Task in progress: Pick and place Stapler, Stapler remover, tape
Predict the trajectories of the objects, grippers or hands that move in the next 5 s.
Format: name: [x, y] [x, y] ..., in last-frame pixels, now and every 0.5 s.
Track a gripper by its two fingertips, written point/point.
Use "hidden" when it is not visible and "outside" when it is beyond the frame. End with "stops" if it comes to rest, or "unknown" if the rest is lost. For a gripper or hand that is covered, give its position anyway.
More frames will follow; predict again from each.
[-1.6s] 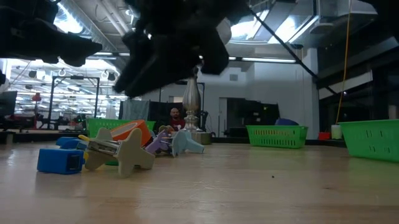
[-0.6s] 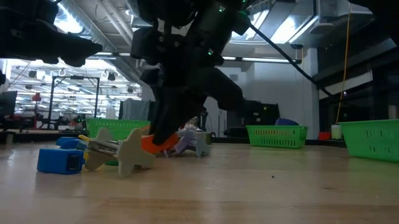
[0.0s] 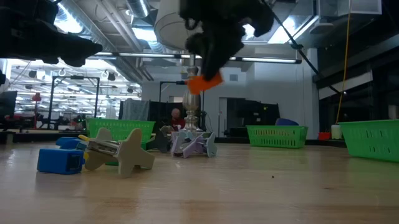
orange tape roll: [204, 82] [246, 97] [276, 112] [283, 116] [282, 118] stops
right gripper: [206, 80]/[203, 76] [245, 96]/[243, 93] [274, 113]/[272, 110] [280, 118]/[278, 115] [278, 118]/[277, 115] [273, 117]/[272, 114] [265, 112]/[264, 110] [263, 98]/[262, 96] [299, 80]/[297, 78] [336, 98]/[333, 96] [347, 123]/[343, 121]

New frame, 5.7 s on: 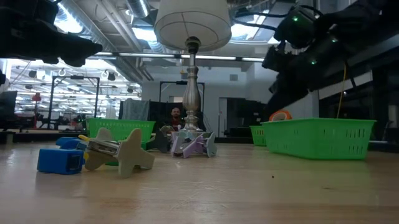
right gripper: [264, 113]/[263, 110] [230, 65]/[229, 62] [210, 88]/[208, 86] [193, 112]/[191, 109] [176, 108]/[174, 105] [176, 107]/[174, 105] [178, 109]/[176, 107] [178, 110]/[176, 107] [176, 110]/[175, 107] [173, 107]/[171, 104] [170, 103]/[165, 98]

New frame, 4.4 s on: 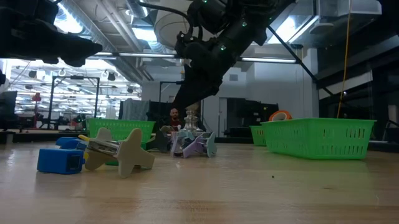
right gripper: [175, 109]/[173, 106] [170, 104]/[166, 99] [170, 103]/[166, 98] [170, 103]/[167, 98] [190, 129]/[187, 126] [190, 129]/[187, 126] [190, 133]/[187, 129] [187, 142]/[184, 137] [188, 141]/[184, 135] [197, 136]/[190, 132] [195, 139]/[188, 135]

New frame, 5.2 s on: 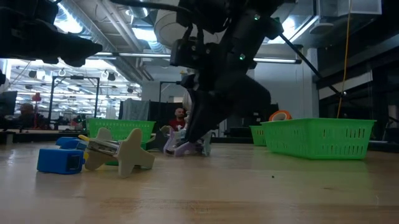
light blue staple remover: [196, 144] [199, 141] [171, 141] [153, 142] [153, 142] [153, 144] [153, 146] [203, 143] [236, 108] [199, 97] [212, 77]
purple staple remover: [181, 144] [176, 134] [146, 132] [124, 135] [123, 134] [124, 135] [124, 136] [164, 141] [208, 119] [176, 144] [170, 153]
beige staple remover: [120, 152] [120, 152] [118, 153] [117, 153] [117, 153] [114, 154] [109, 155] stops
yellow mini stapler: [91, 149] [91, 149] [74, 149] [59, 149] stops
green mini stapler: [118, 157] [118, 157] [118, 157] [118, 157] [118, 157] [118, 157] hidden [169, 158] [202, 155] [213, 157] [215, 157]
right gripper: [191, 142]/[185, 138] [178, 123]/[175, 119] [182, 114]/[176, 110] [178, 111]/[172, 106] [162, 107]/[157, 102] [153, 111]/[148, 106] [150, 127]/[144, 123] [200, 129]/[195, 125] [233, 93]/[228, 90] [195, 83]/[191, 80] [208, 63]/[205, 60]

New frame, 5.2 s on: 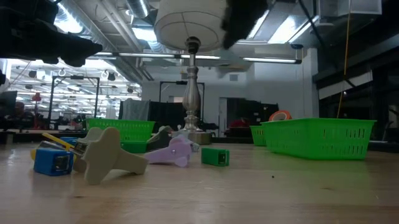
light blue staple remover: [232, 64] [293, 87] hidden hidden hidden hidden hidden hidden hidden hidden hidden
light blue staple remover: [183, 141] [183, 141] [183, 141] [183, 141] [183, 141] [183, 141] [183, 141] [183, 142] [204, 120] [226, 99] hidden
right gripper: [228, 49]/[224, 46] [289, 75]/[286, 72] [299, 107]/[295, 104] [286, 99]/[283, 96] [238, 88]/[236, 86] [189, 111]/[186, 108] [185, 127]/[180, 123] [181, 142]/[174, 138] [202, 117]/[197, 114] [223, 92]/[220, 89] [257, 104]/[254, 101]

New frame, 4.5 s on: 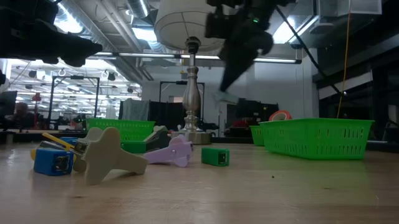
black staple remover: [159, 142] [159, 142] [159, 142] [159, 142] [159, 142] [159, 142] [159, 142] [159, 142] [159, 142] [194, 118] [262, 104]
right gripper: [223, 92]/[220, 89] [257, 104]/[254, 101] [292, 116]/[288, 113] [277, 104]/[274, 102] [241, 96]/[238, 93] [199, 101]/[196, 98] [175, 113]/[172, 110] [168, 130]/[164, 126] [163, 142]/[158, 139] [203, 113]/[199, 110] [269, 98]/[266, 95]

